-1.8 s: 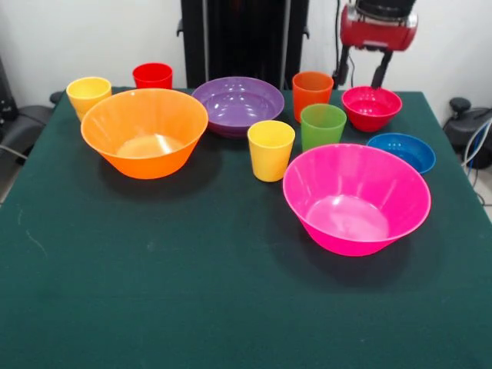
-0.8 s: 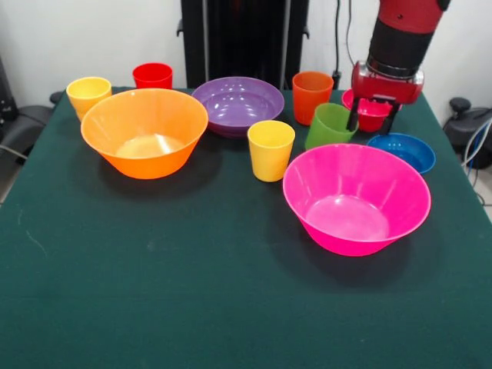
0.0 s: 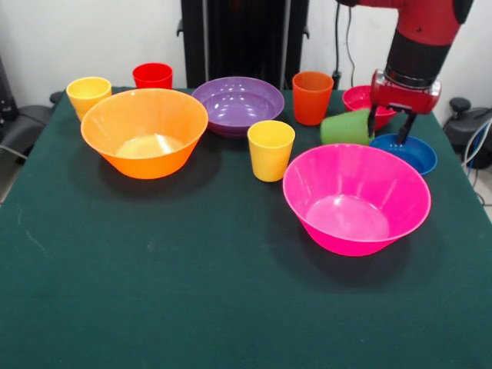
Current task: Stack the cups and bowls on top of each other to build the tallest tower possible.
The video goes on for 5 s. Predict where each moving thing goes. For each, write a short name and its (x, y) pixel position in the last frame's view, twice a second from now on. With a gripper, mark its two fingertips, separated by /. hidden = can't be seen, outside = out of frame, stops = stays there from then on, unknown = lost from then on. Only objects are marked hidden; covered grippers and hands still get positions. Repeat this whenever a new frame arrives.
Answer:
green cup: (347, 129) (346, 135) (343, 135) (338, 135) (322, 134) (300, 133) (290, 131) stops
gripper: (396, 143)/(372, 137) (391, 127)/(365, 121) (371, 97)/(345, 90) (366, 93)/(340, 86) (382, 99)/(356, 94) (392, 119)/(366, 114) (411, 129)/(384, 125) (423, 133)/(395, 129) (435, 138)/(405, 135) (442, 149)/(412, 146) (448, 176)/(418, 173)

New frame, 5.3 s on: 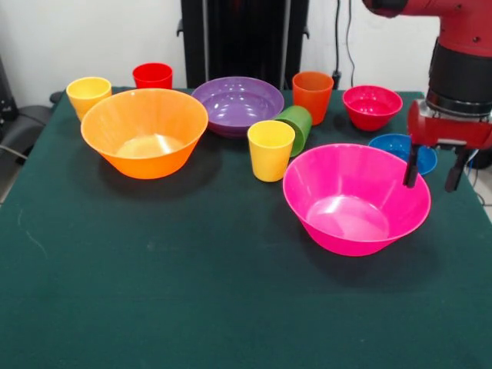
large pink bowl: (357, 199) (348, 197) stops
gripper: (445, 191)/(415, 188) (420, 208)/(390, 203) (389, 210)/(358, 205) (388, 209)/(358, 203) (395, 212)/(363, 206) (400, 206)/(368, 200) (408, 198)/(375, 193) (416, 196)/(383, 192) (431, 195)/(398, 191) (432, 206)/(401, 202) (417, 219)/(388, 215)

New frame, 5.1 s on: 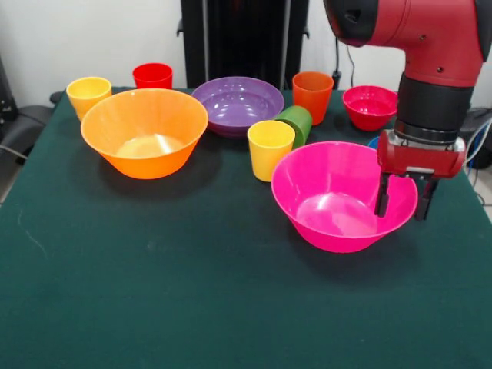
large pink bowl: (344, 196) (339, 195) (333, 195) (326, 198) (321, 202) (334, 207) (359, 214) (389, 220) (428, 228) (457, 229) (472, 220)
gripper: (412, 221)/(383, 217) (408, 223)/(380, 220) (387, 215)/(383, 214) (384, 216)/(382, 215) (381, 218)/(379, 218) (403, 221)/(401, 221) (439, 224)/(436, 224) (478, 222)/(475, 223) outside outside outside

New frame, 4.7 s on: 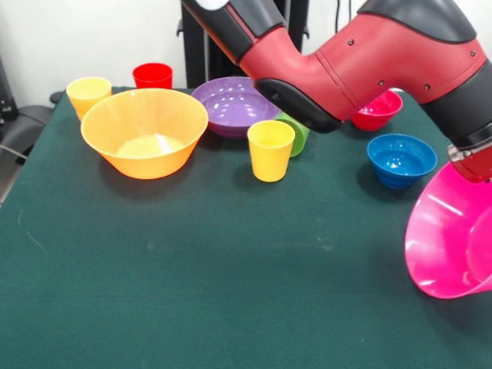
large pink bowl: (467, 228) (475, 215) (478, 203) (477, 199) (472, 192) (465, 187) (462, 184) (473, 165) (474, 157) (467, 161) (461, 161)
small blue bowl: (402, 160) (402, 160) (402, 160) (402, 160) (399, 159) (396, 158) (395, 158) (395, 158) (395, 158) (392, 156) (390, 155)
gripper: outside outside outside outside outside outside outside outside outside outside (485, 101)/(485, 102)

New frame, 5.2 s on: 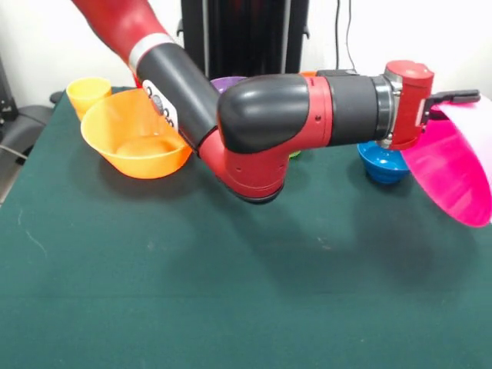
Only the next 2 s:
large pink bowl: (458, 161) (449, 147) (417, 162) (413, 172) (407, 172)
large orange bowl: (145, 133) (145, 128) (148, 121) (150, 118) (152, 118)
gripper: (478, 100)/(477, 101) (464, 89)/(464, 91) (453, 72)/(448, 101) (442, 84)/(437, 113) (437, 92)/(432, 121)

